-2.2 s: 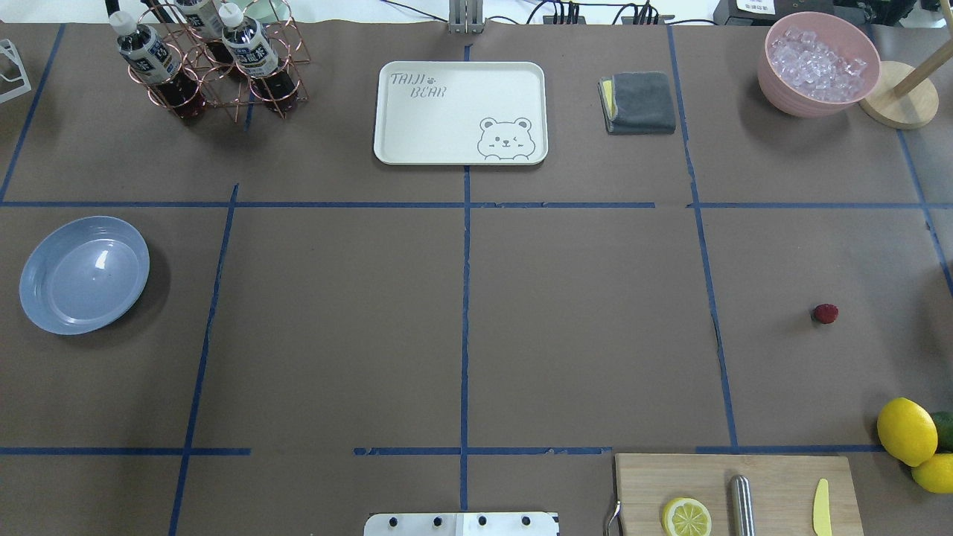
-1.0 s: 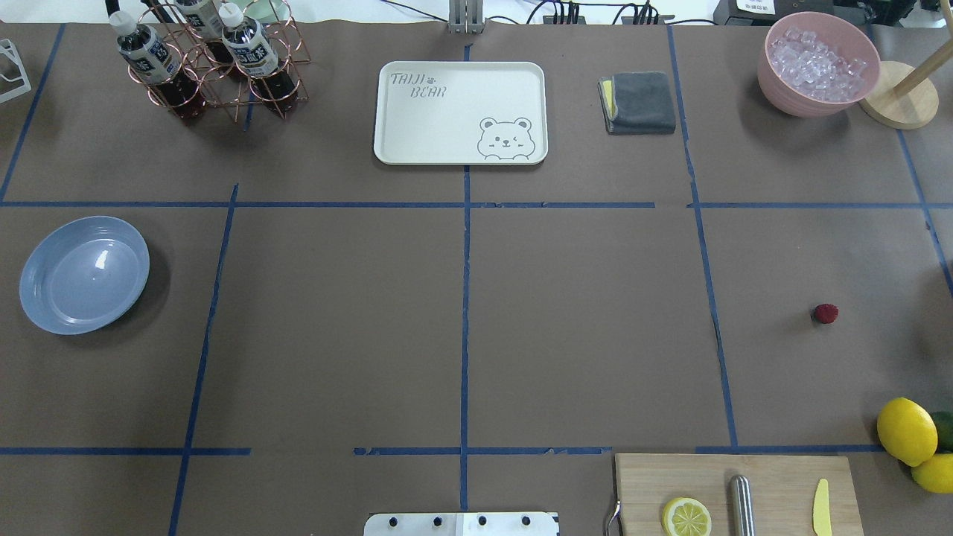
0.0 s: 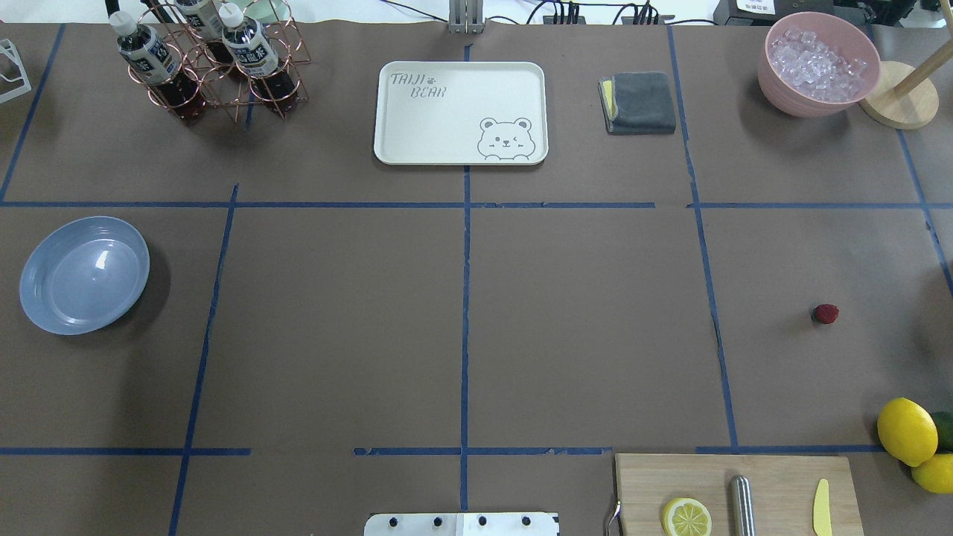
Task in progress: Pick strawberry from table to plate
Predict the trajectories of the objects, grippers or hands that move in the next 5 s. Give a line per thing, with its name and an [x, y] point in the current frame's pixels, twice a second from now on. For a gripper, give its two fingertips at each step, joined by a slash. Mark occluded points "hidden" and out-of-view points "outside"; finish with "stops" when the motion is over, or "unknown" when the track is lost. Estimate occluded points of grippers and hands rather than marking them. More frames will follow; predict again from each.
blue plate: [85, 275] [85, 275] [85, 275] [91, 275] [101, 274] [151, 255] [295, 254] [415, 282] [467, 309] [473, 316] [471, 318]
robot's left gripper: outside outside/[12, 234] [18, 255]/[40, 256] [26, 265]/[46, 266] [45, 264]/[46, 265] [86, 242]/[87, 242] [233, 235]/[234, 236] [385, 270]/[386, 270] [408, 294]/[409, 295] stops

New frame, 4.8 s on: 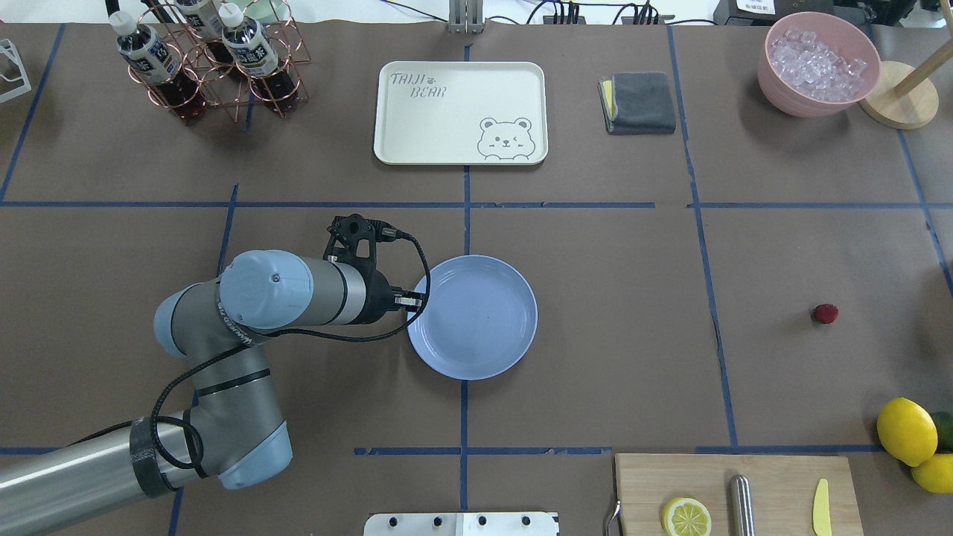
robot's left gripper: [415, 298]/[416, 299] [410, 298]/[415, 299] [376, 278]/[410, 286] [206, 195]/[252, 219] outside outside outside outside stops
robot's right gripper: outside outside outside outside [923, 188]/outside [887, 201]/[939, 189] [833, 235]/[888, 225] [802, 277]/[855, 268] [802, 290]/[852, 281] [794, 309]/[841, 298] [795, 316]/[838, 306]

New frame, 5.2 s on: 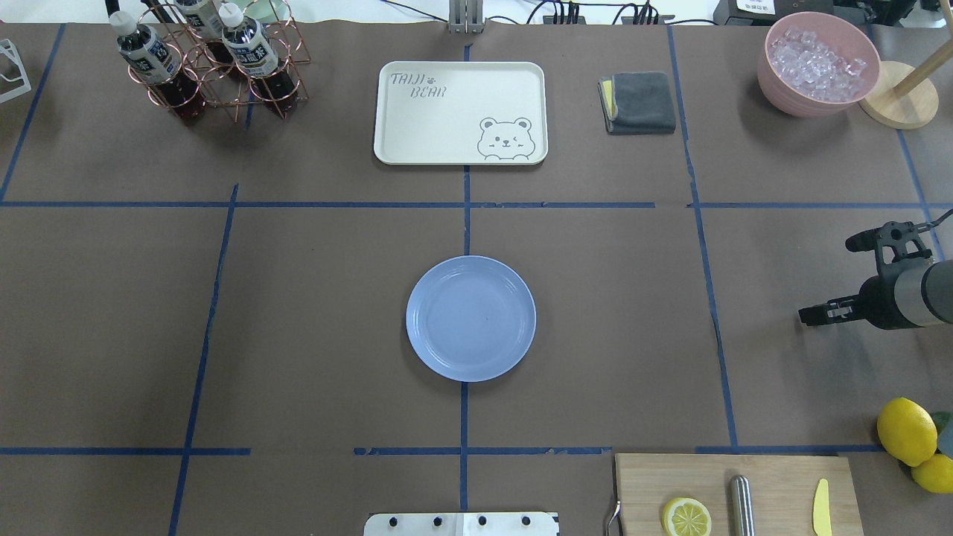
robot's right gripper: [798, 317]/[837, 308] [807, 315]/[826, 311] [765, 301]/[782, 297] [605, 269]/[624, 269] [480, 285]/[501, 286] [457, 305]/[477, 306] [461, 315]/[480, 316] [460, 319]/[480, 320] [457, 320]/[481, 321] [467, 258]/[526, 261] [678, 151]/[738, 142]

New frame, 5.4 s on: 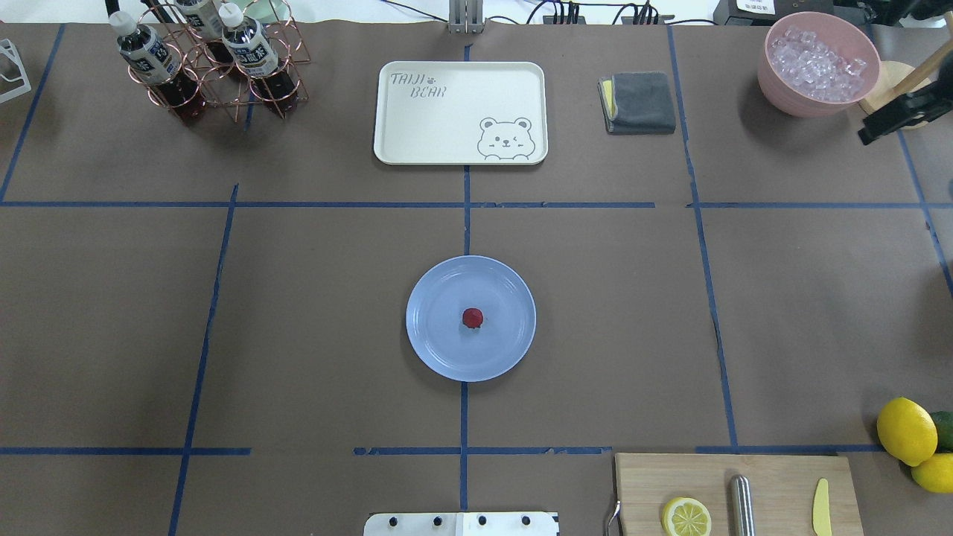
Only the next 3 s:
robot's right gripper: [864, 142]/[922, 120] outside outside outside outside stops

